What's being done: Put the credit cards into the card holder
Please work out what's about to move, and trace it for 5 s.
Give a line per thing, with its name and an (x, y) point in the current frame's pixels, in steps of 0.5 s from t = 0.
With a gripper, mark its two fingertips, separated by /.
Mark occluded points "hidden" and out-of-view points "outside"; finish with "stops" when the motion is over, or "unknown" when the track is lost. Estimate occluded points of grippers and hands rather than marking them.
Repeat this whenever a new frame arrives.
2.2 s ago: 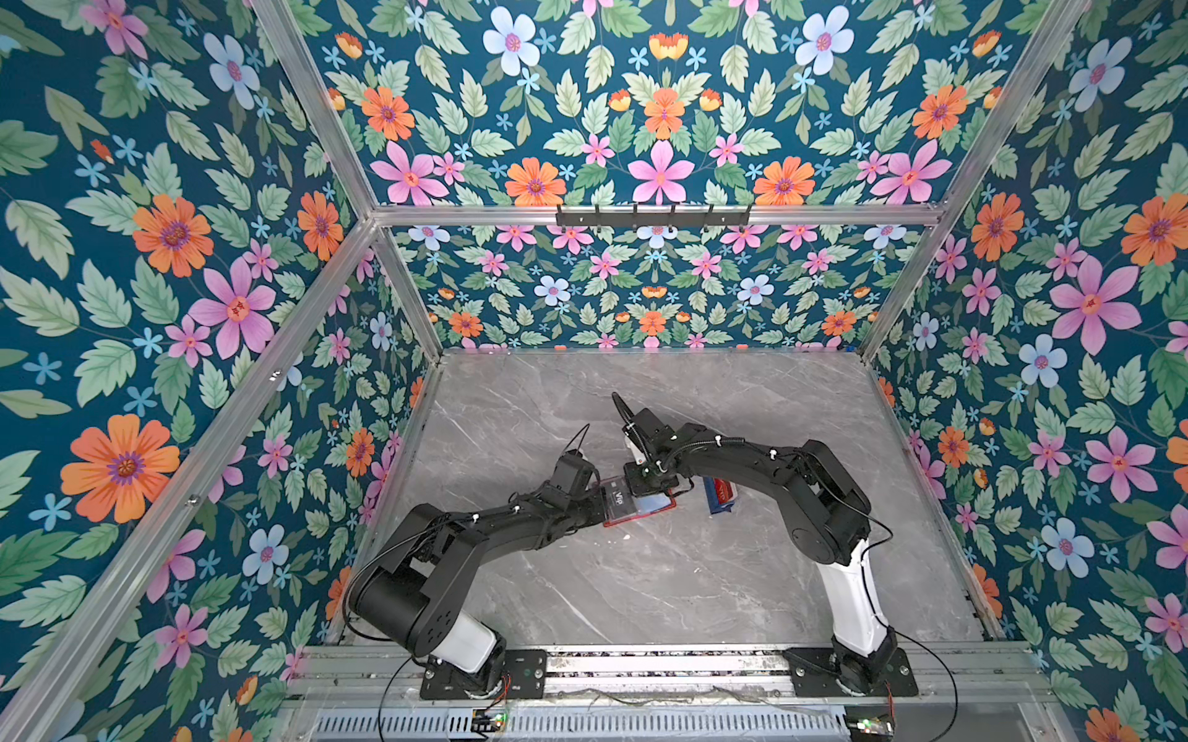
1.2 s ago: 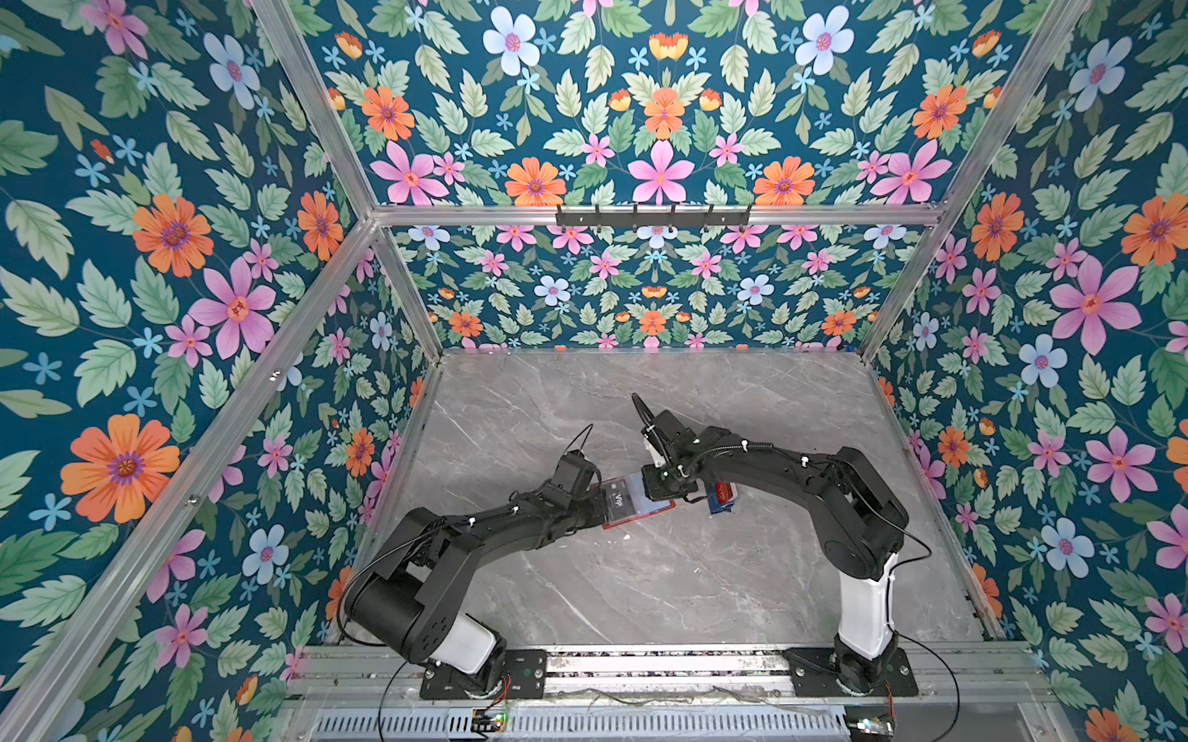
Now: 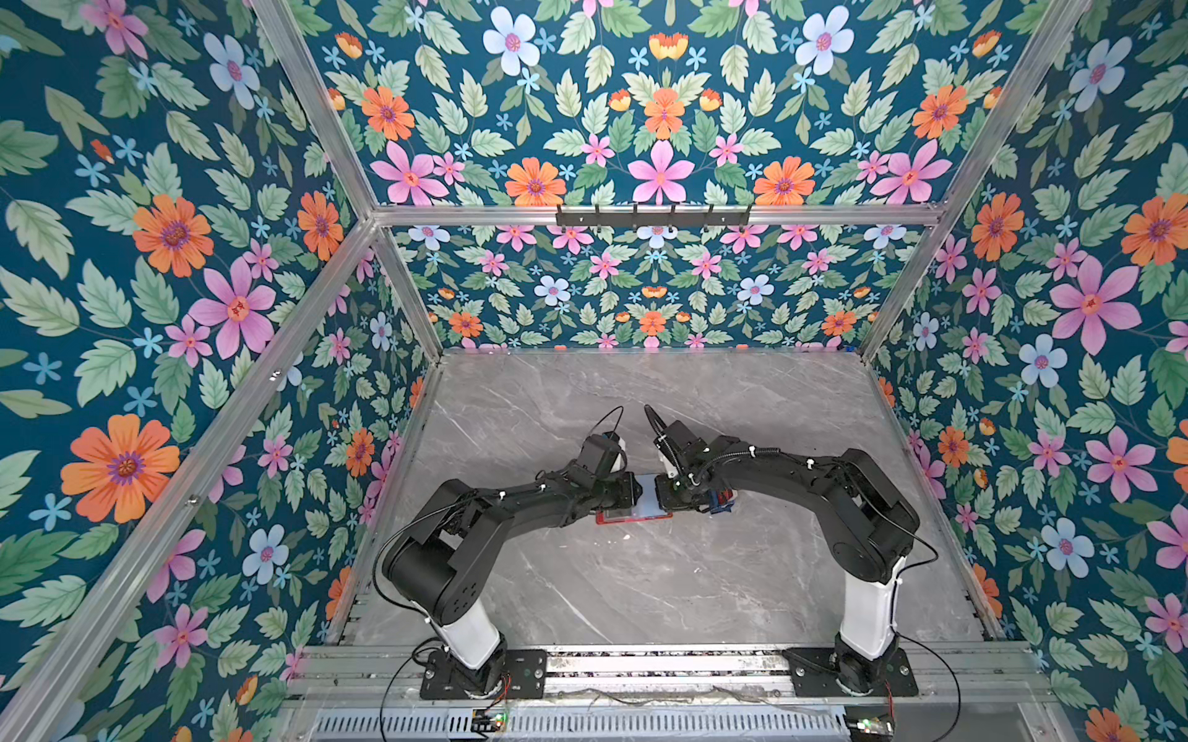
robot's left gripper: (632, 492)/(641, 491) (637, 494)/(644, 493) (642, 495)/(643, 495) (640, 492)/(640, 492) (638, 494)/(638, 494) (614, 486)/(627, 484) (608, 497)/(613, 496) (612, 503)/(618, 502) (651, 481)/(663, 481) (689, 481)/(705, 482) (700, 480)/(715, 480)
robot's right gripper: (661, 507)/(670, 506) (661, 507)/(670, 506) (661, 507)/(670, 506) (666, 502)/(674, 502) (656, 500)/(663, 500) (631, 499)/(641, 499) (626, 502)/(628, 502) (629, 491)/(636, 491) (694, 471)/(705, 471) (729, 479)/(748, 480) (722, 481)/(740, 482)

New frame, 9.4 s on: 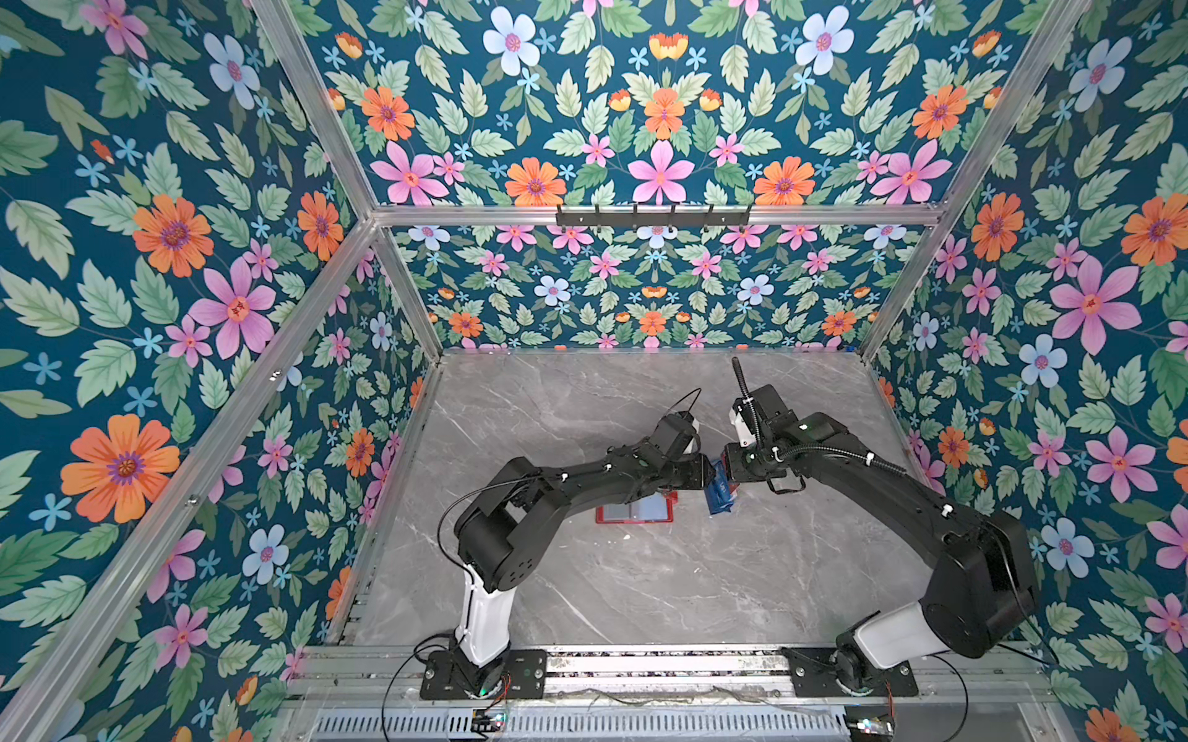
red credit card: (730, 473) (700, 473) (670, 485) (654, 490) (647, 494) (642, 496) stops
robot's left gripper: (701, 474)/(714, 474) (641, 472)/(655, 472) (593, 492)/(601, 491) (602, 497)/(602, 497) stops
robot's right gripper: (732, 470)/(732, 470) (703, 475)/(703, 475) (673, 486)/(673, 486) (657, 491)/(657, 491) (649, 493)/(649, 493) (646, 495)/(646, 495) (644, 496)/(644, 496) (641, 494)/(641, 494) (639, 492)/(639, 492) (640, 495)/(640, 495) (637, 492)/(648, 496)

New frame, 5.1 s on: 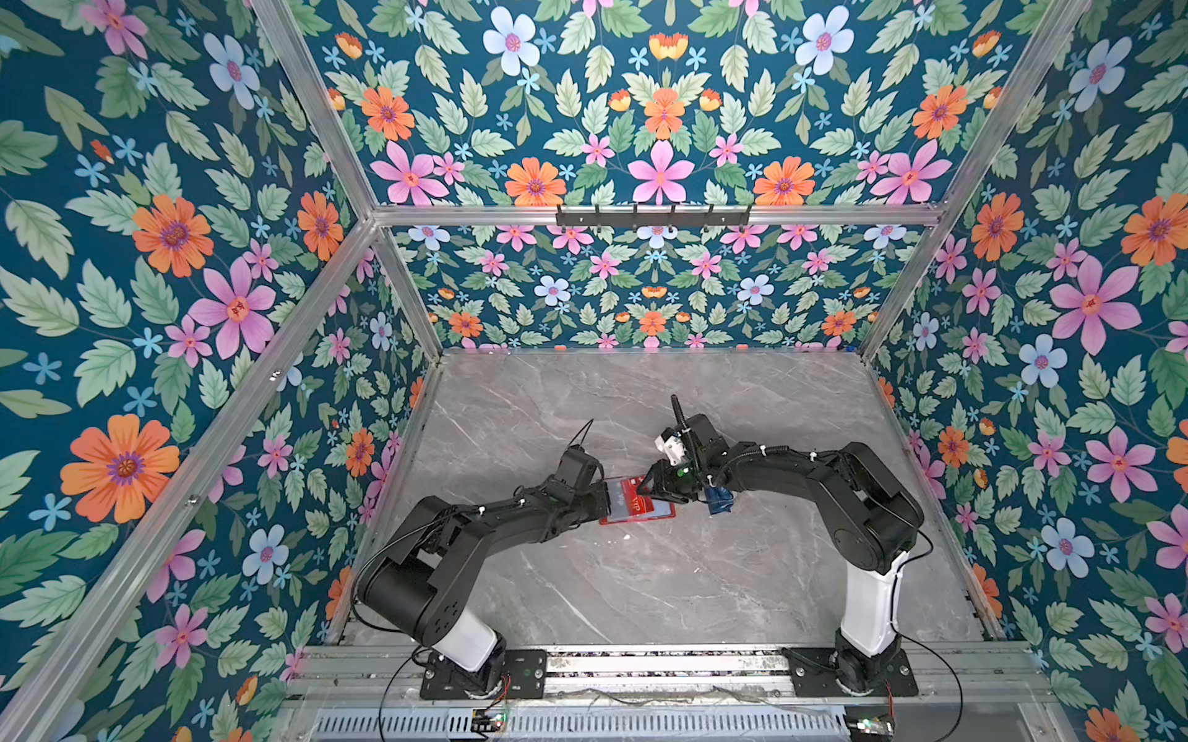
robot's left gripper: (603, 503)/(603, 503) (604, 502)/(604, 502) (604, 502)/(604, 502) (604, 502)/(604, 502) (604, 503)/(604, 503) (603, 503)/(603, 503) (603, 503)/(603, 503) (602, 503)/(602, 503) (601, 505)/(601, 505) (600, 495)/(615, 493) (628, 495)/(643, 493)
robot's right gripper: (638, 491)/(650, 495) (648, 487)/(658, 487) (654, 494)/(656, 493) (645, 494)/(655, 493) (649, 489)/(650, 489) (645, 494)/(646, 494) (638, 498)/(644, 497) (636, 502)/(646, 500) (645, 500)/(657, 498) (662, 503)/(671, 502) (660, 508)/(668, 507)

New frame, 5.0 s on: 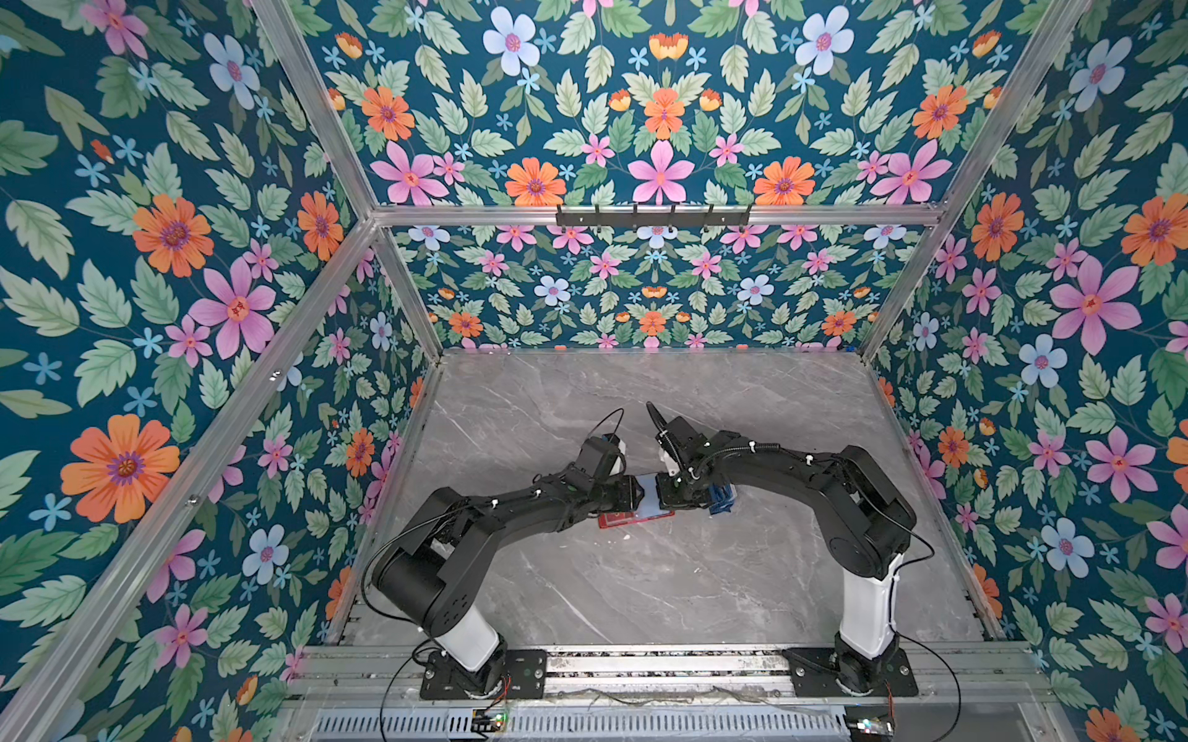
robot's left gripper: (628, 495)/(643, 493) (635, 495)/(643, 494) (642, 495)/(647, 494) (642, 492)/(642, 492) (640, 494)/(640, 494) (620, 485)/(629, 484) (611, 493)/(614, 493) (613, 507)/(616, 507) (632, 483)/(643, 482) (689, 477)/(702, 478) (698, 485)/(711, 486)
robot's right gripper: (660, 508)/(668, 507) (660, 508)/(667, 508) (660, 508)/(667, 507) (662, 502)/(669, 502) (658, 497)/(661, 497) (637, 498)/(648, 499) (629, 501)/(631, 501) (629, 502)/(632, 502) (664, 478)/(673, 478) (725, 473)/(740, 474) (721, 481)/(738, 482)

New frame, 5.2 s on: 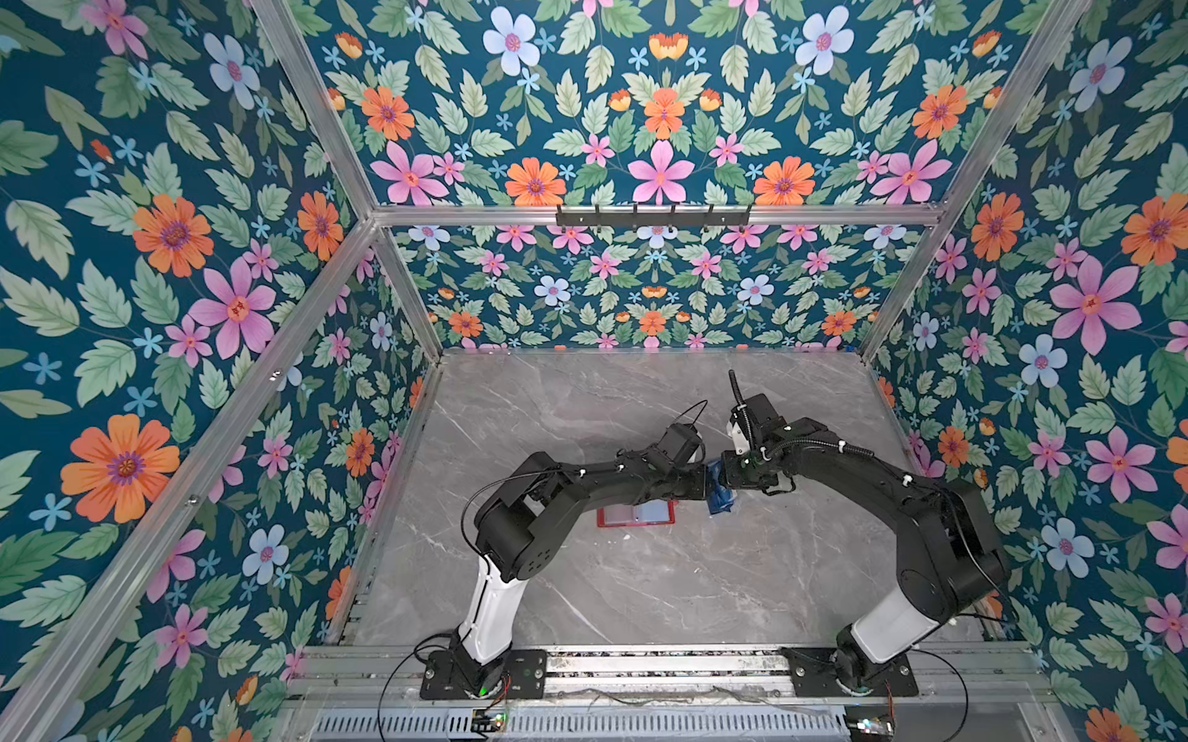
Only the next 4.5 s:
blue credit card: (718, 488) (719, 487) (720, 486) (723, 484) (725, 483) (727, 478) (717, 472) (685, 477) (660, 486) (647, 495)
robot's left gripper: (701, 487)/(713, 487) (702, 488)/(712, 488) (703, 488)/(710, 488) (703, 488)/(710, 488) (703, 488)/(710, 488) (701, 489)/(710, 488) (691, 477)/(705, 478) (627, 481)/(640, 480) (605, 492)/(607, 491) (608, 497)/(608, 497)
robot's right gripper: (720, 481)/(735, 482) (720, 487)/(734, 487) (722, 485)/(735, 485) (726, 483)/(737, 482) (729, 481)/(734, 480) (732, 477)/(732, 477) (723, 474)/(723, 474) (689, 479)/(689, 479) (661, 488)/(661, 488) (651, 496)/(651, 496)

